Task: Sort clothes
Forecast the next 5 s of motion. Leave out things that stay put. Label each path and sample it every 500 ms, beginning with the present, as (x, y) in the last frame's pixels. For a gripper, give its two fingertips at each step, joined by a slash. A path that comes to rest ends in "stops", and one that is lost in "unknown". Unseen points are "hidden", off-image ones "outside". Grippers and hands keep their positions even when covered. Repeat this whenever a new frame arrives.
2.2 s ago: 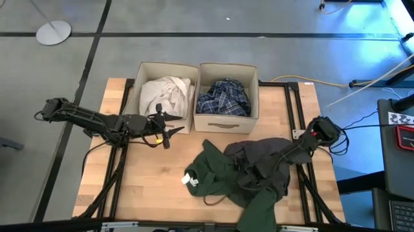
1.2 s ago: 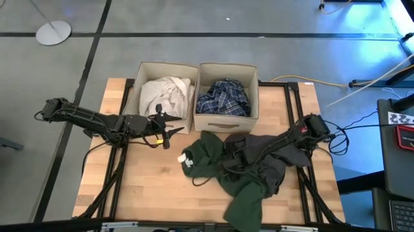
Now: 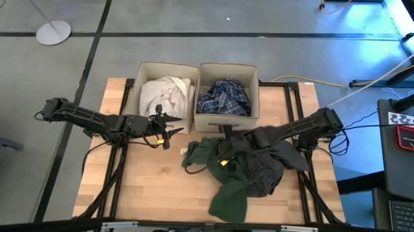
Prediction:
dark green garment: (220, 173) (207, 137) (199, 86) (195, 66) (179, 78) (181, 90) (181, 94) (181, 94) (180, 93) (179, 93) (177, 92)
robot's left gripper: (182, 120)/(184, 128) (173, 117)/(174, 126) (167, 118)/(168, 126) stops
robot's right gripper: (213, 148)/(213, 148) (206, 119)/(206, 119) (209, 48)/(209, 47) (197, 22)/(197, 21) (176, 36)/(176, 36) (173, 60)/(174, 59) (169, 80)/(169, 80) (169, 81)/(172, 73) (191, 83)/(194, 72) (219, 104)/(221, 94) (207, 112)/(207, 102)

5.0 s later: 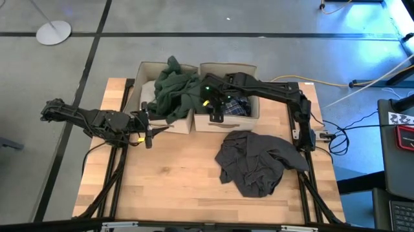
dark green garment: (177, 92) (175, 93) (170, 92) (166, 91) (170, 94) stops
robot's right gripper: (208, 113)/(208, 103) (191, 109)/(191, 99) (182, 97)/(182, 95) (162, 78)/(162, 77) (174, 95)/(174, 94) (177, 98)/(178, 89) (188, 112)/(189, 101) (216, 151)/(216, 140) (242, 159)/(243, 149) (263, 150)/(268, 143) (261, 156)/(265, 148)

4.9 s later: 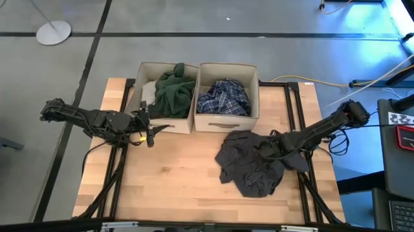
dark gray shirt: (258, 161) (254, 164) (250, 162) (248, 162) (227, 165) (210, 141) (194, 103) (179, 99) (164, 94) stops
robot's left gripper: (168, 117)/(169, 125) (168, 117)/(170, 125) (168, 117)/(170, 125) (168, 117)/(170, 125) (168, 117)/(170, 125) (168, 117)/(170, 125) (155, 103)/(157, 112) (138, 90)/(140, 99) (145, 96)/(147, 105) (150, 98)/(153, 107) (150, 95)/(154, 103)
robot's right gripper: (260, 155)/(264, 147) (256, 159)/(258, 150) (253, 154)/(254, 150) (251, 155)/(251, 154) (233, 157)/(233, 156) (214, 137)/(214, 136) (211, 75)/(212, 74) (182, 59)/(183, 58) (163, 90)/(163, 89) (165, 96)/(166, 94) (173, 98)/(174, 89)

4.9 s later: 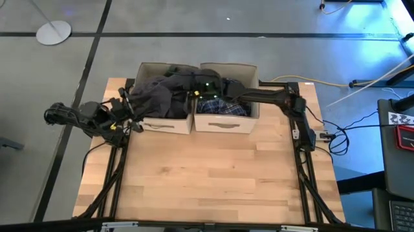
robot's left gripper: (150, 96)/(154, 104) (157, 84)/(164, 90) (171, 75)/(176, 81) (169, 91)/(174, 97) (170, 102)/(174, 107) (170, 86)/(174, 91) (171, 101)/(174, 109) (172, 128)/(172, 133) (161, 131)/(161, 132) (160, 130)/(160, 130) (160, 126)/(160, 127)
robot's right gripper: (170, 97)/(171, 88) (196, 89)/(198, 79) (235, 86)/(238, 76) (238, 98)/(241, 89) (233, 100)/(235, 91) (233, 100)/(235, 91) (236, 116)/(237, 106) (242, 145)/(241, 136) (256, 141)/(256, 139) (256, 133)/(256, 131) (249, 133)/(249, 128)

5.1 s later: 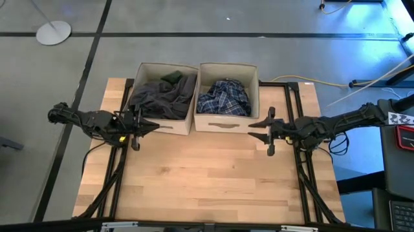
robot's left gripper: (160, 126)/(160, 127) (160, 126)/(160, 127) (160, 126)/(160, 127) (160, 126)/(160, 127) (161, 128)/(161, 133) (159, 133)/(158, 137) stops
robot's right gripper: (248, 133)/(248, 127) (248, 131)/(249, 123) (248, 131)/(249, 123) (248, 131)/(249, 123) (248, 135)/(249, 127) (249, 138)/(249, 131) (250, 139)/(251, 133) stops

